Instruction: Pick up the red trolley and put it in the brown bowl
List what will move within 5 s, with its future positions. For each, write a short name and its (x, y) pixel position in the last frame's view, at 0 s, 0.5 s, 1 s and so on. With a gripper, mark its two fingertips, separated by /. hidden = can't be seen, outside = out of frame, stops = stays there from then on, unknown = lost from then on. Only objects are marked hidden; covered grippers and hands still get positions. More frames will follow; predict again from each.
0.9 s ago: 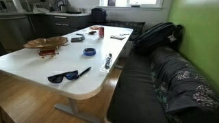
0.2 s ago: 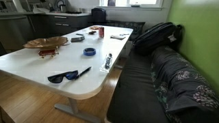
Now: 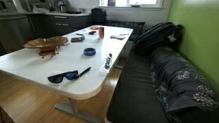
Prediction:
gripper: (44, 2)/(42, 1) (44, 2)/(42, 1) (44, 2)/(43, 1) (43, 16)/(47, 15) (34, 37)/(45, 33) (35, 39)/(43, 34) (29, 48)/(32, 40) (31, 50)/(34, 43) (40, 53)/(41, 46) (47, 54)/(46, 48) (46, 55)/(46, 49)

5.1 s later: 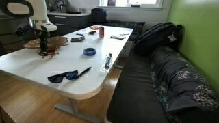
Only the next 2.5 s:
red toy trolley: (48, 53) (48, 52) (49, 50) (51, 45) (51, 38) (52, 32)
gripper: (46, 56)/(46, 49) (46, 56)/(47, 52) (47, 54)/(47, 50) (49, 51)/(49, 47) (48, 34)/(46, 31) (53, 38)/(51, 34)

